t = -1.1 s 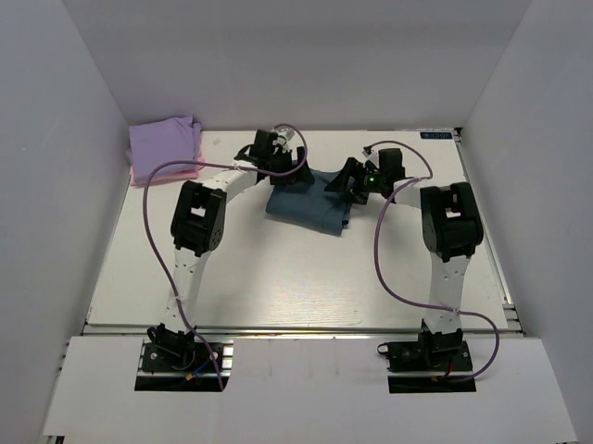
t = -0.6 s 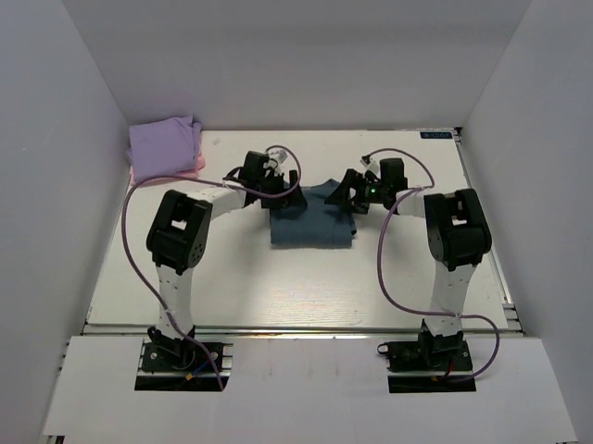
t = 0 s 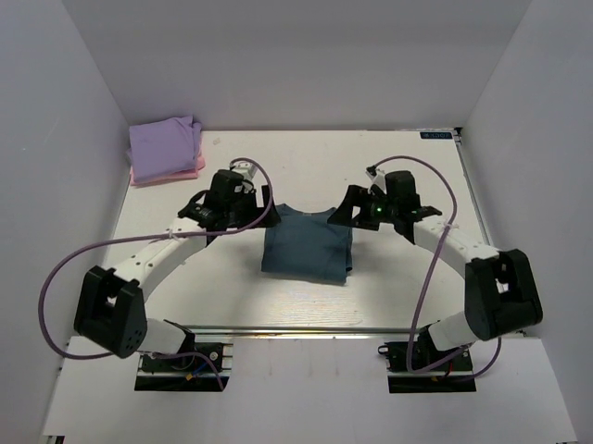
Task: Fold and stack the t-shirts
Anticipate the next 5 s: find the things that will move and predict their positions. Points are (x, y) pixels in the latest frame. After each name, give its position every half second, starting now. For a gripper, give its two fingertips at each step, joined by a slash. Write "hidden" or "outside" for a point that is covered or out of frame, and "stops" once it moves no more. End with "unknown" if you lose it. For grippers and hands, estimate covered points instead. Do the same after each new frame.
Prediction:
dark blue folded t-shirt: (308, 245) (308, 245) (310, 244) (316, 240) (286, 207) (245, 163) (195, 123) (181, 122) (171, 136) (166, 144) (166, 144)
robot's left gripper: (253, 220)/(280, 219) (256, 253)/(281, 254) (266, 250)/(287, 253) (287, 244)/(287, 244) (250, 202)/(250, 202) (217, 140)/(217, 140) (178, 111)/(178, 111) (154, 109)/(154, 109) (126, 134)/(143, 133) (118, 139)/(144, 133) (174, 152)/(202, 143)
robot's right gripper: (328, 220)/(347, 223) (340, 226)/(361, 231) (345, 235)/(367, 241) (346, 236)/(369, 242) (355, 226)/(379, 231) (355, 223)/(379, 227) (351, 223)/(376, 227) (347, 222)/(371, 227) (345, 221)/(369, 226) (342, 220)/(366, 225) (349, 219)/(372, 223)

